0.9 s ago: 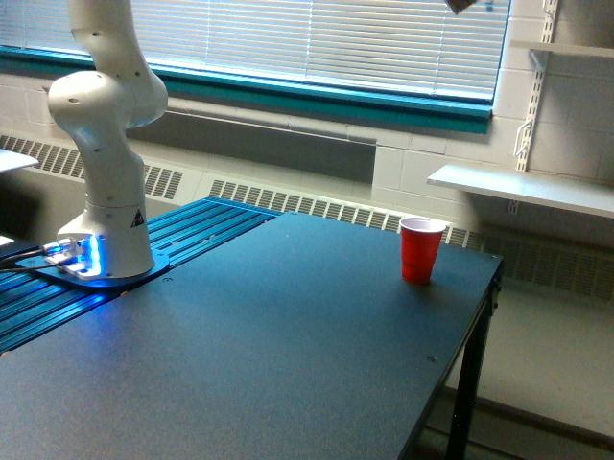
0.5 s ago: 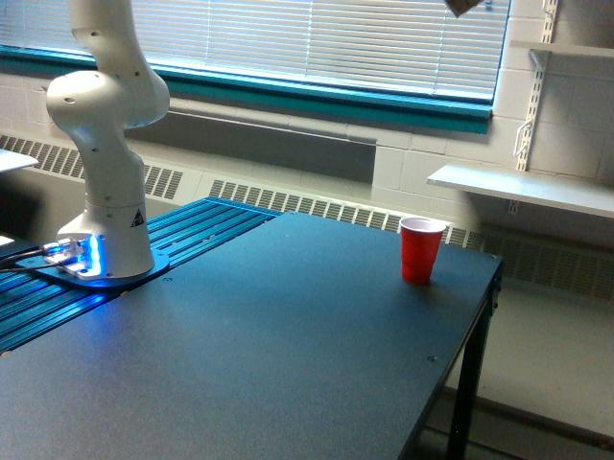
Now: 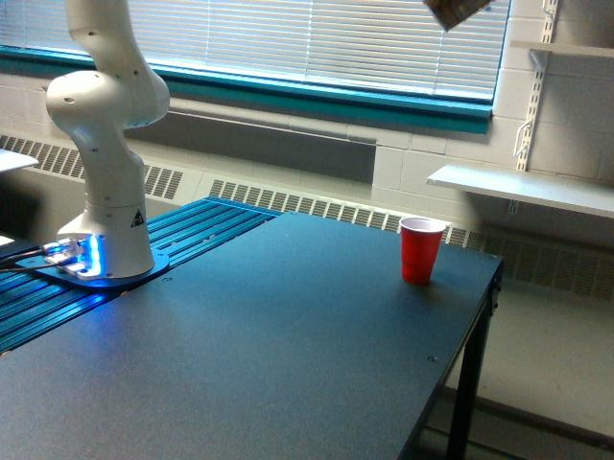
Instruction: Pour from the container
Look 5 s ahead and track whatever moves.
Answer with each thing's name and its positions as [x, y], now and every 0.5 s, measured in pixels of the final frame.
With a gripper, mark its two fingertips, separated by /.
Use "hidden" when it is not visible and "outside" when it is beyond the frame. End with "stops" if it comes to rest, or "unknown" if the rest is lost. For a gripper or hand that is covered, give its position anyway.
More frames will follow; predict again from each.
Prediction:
clear plastic cup: [462, 0] [455, 13] [442, 32] [427, 64] [414, 94] [405, 121] [397, 141] [393, 155] [396, 166] [398, 174] [400, 179]
small brown pieces: [455, 7] [445, 24] [432, 46] [415, 79] [403, 106] [393, 133] [386, 152] [382, 166] [386, 175] [388, 182] [391, 187]
gripper: outside [449, 15]/[448, 17] [436, 41]/[434, 42] [420, 72]/[418, 73] [409, 101]/[407, 102] [401, 130]/[398, 130] [393, 147]/[391, 147] [390, 160]/[387, 160] [394, 170]/[391, 170] [397, 177]/[394, 177] [397, 181]/[395, 181]

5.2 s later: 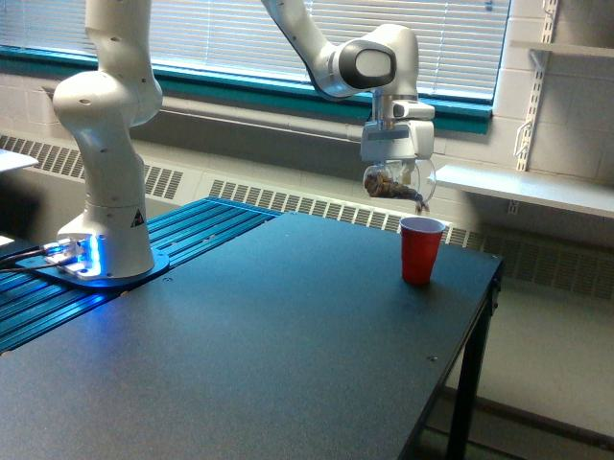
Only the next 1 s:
small brown pieces: [392, 189] [398, 193] [411, 194]

